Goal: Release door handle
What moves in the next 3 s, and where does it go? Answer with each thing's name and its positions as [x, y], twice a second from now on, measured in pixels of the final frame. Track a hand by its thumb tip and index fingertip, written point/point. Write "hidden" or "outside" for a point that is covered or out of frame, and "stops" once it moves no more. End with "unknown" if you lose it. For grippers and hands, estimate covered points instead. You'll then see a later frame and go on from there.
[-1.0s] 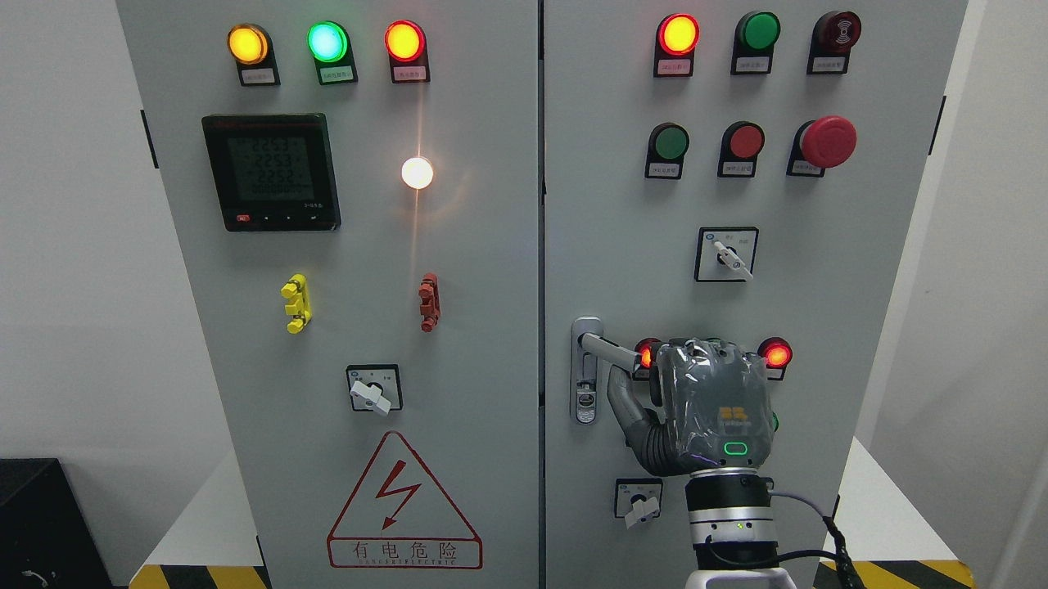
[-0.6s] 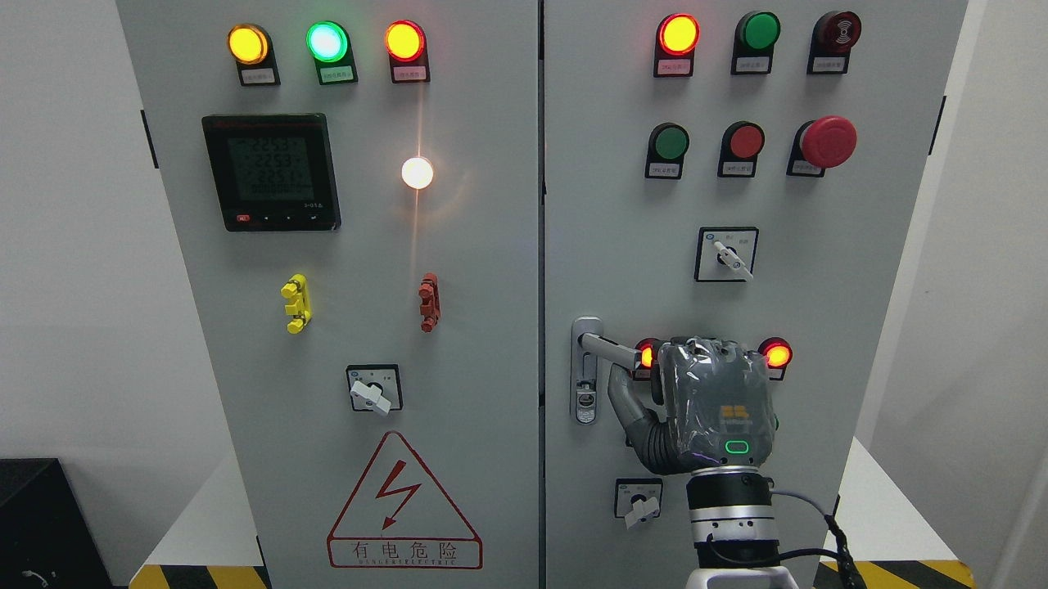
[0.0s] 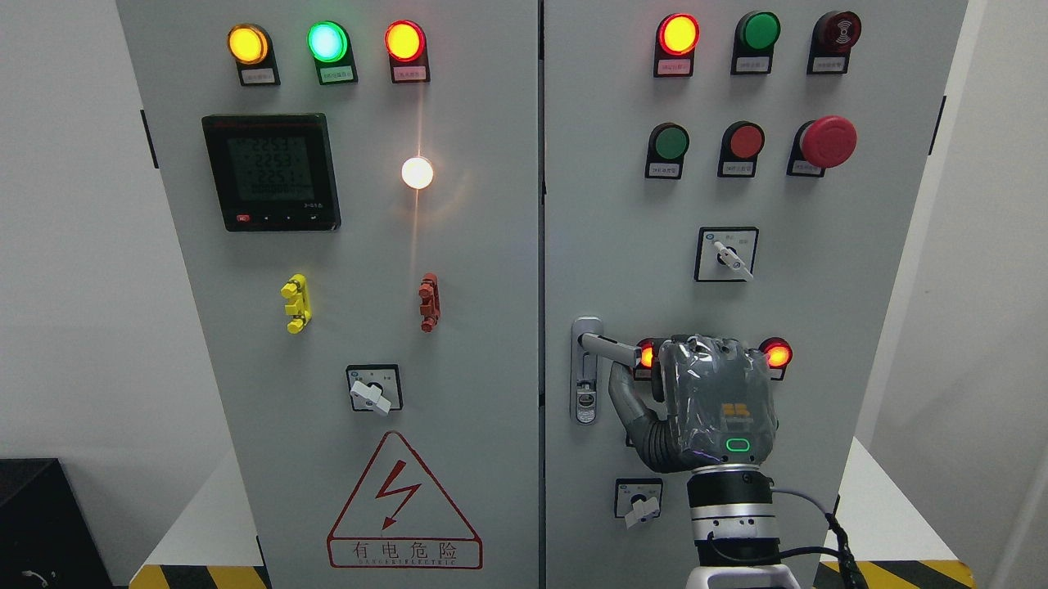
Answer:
grey robot hand: [619, 366]/[655, 347] [621, 365]/[657, 345] [621, 363]/[658, 345] [622, 370]/[661, 353] [624, 395]/[663, 375] [628, 434]/[658, 407] [658, 455]/[680, 392]

